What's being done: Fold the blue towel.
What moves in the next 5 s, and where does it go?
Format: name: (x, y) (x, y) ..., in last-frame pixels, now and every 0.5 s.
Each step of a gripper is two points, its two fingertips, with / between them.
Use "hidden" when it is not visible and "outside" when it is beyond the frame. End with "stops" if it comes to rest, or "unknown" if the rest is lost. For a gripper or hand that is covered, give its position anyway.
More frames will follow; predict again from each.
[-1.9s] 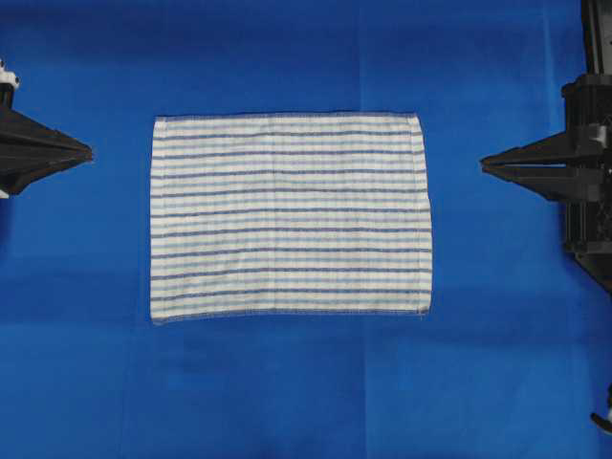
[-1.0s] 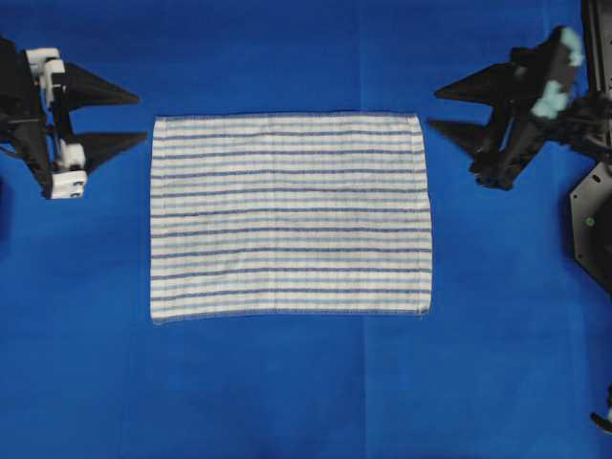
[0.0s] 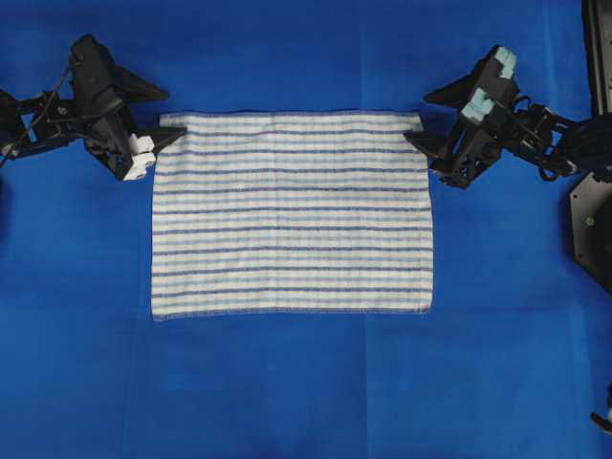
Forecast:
blue-striped white towel: (292, 212) (291, 207) (291, 203) (290, 202) (290, 221) (289, 247) (289, 254) (289, 255) (290, 256) (290, 254) (290, 251)
robot's left gripper: (161, 100)/(181, 138) (170, 116)/(173, 122) (169, 120)/(171, 126) (168, 116)/(170, 122) (177, 170)/(178, 177) (173, 239)/(172, 247) (175, 268)/(174, 276) (182, 256)/(174, 308) (181, 199)/(183, 248) (180, 188)/(184, 233) (180, 209)/(181, 213)
robot's right gripper: (408, 134)/(430, 103) (412, 124)/(414, 122) (412, 112)/(414, 110) (425, 113)/(426, 111) (419, 159)/(420, 157) (421, 228)/(421, 226) (412, 272)/(413, 270) (409, 293)/(414, 259) (412, 242)/(424, 191) (405, 233)/(422, 187) (408, 212)/(409, 211)

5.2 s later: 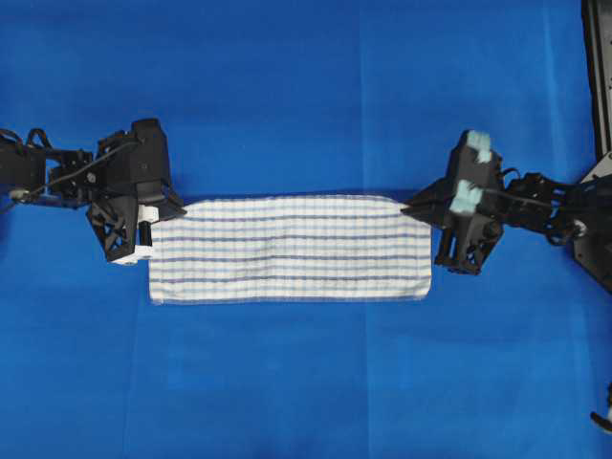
blue-striped white towel: (290, 250) (293, 212) (310, 190) (338, 170) (367, 173) (364, 175) (353, 177) (333, 179) (313, 182) (306, 183) (306, 183)
robot's left gripper: (180, 209)/(180, 214) (180, 203)/(180, 209) (222, 239)/(222, 245) (331, 269)/(331, 275) (386, 282)/(387, 287) (397, 282)/(398, 287) (362, 276)/(363, 280) (325, 261)/(336, 297) (254, 254)/(267, 300) (241, 186)/(253, 236) (266, 71)/(283, 125)
robot's right gripper: (407, 210)/(408, 208) (414, 188)/(415, 186) (418, 152)/(419, 150) (395, 66)/(395, 65) (364, 34)/(365, 33) (355, 38)/(355, 37) (342, 46)/(343, 45) (309, 55)/(311, 52) (287, 74)/(316, 25) (318, 62)/(348, 8) (359, 69)/(390, 15)

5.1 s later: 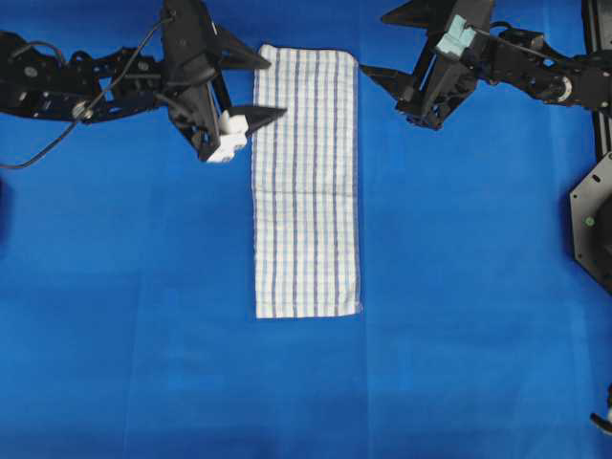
blue-striped white towel: (306, 183) (306, 183) (306, 182) (306, 181) (308, 176) (310, 172) (311, 179) (311, 200) (311, 238) (310, 242) (308, 249)
robot's left gripper: (266, 63)/(285, 117) (261, 41)/(284, 88) (257, 31)/(283, 74) (270, 57)/(279, 72) (278, 63)/(281, 68) (287, 48)/(289, 53) (290, 42)/(292, 48) (289, 118)/(290, 125) (283, 242)/(282, 250) (276, 262)/(276, 269) (276, 262)/(269, 317)
robot's right gripper: (359, 70)/(390, 16) (339, 79)/(370, 29) (332, 86)/(361, 40) (339, 74)/(349, 58) (342, 72)/(345, 69) (345, 60)/(347, 57) (352, 61)/(354, 58) (358, 122)/(359, 118) (356, 219)/(357, 215) (352, 246)/(353, 242) (347, 282)/(358, 237)

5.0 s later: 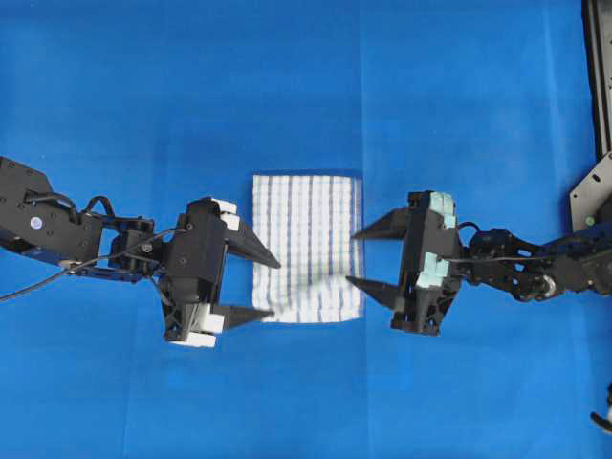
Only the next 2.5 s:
robot's left gripper: (276, 262)/(269, 316) (263, 249)/(248, 319) (209, 185)/(201, 257) (136, 165)/(126, 238) (101, 169)/(92, 237) (97, 170)/(87, 237)
robot's right gripper: (347, 282)/(358, 238) (353, 280)/(365, 216) (419, 247)/(426, 176) (474, 222)/(481, 154) (476, 211)/(487, 149) (476, 211)/(488, 149)

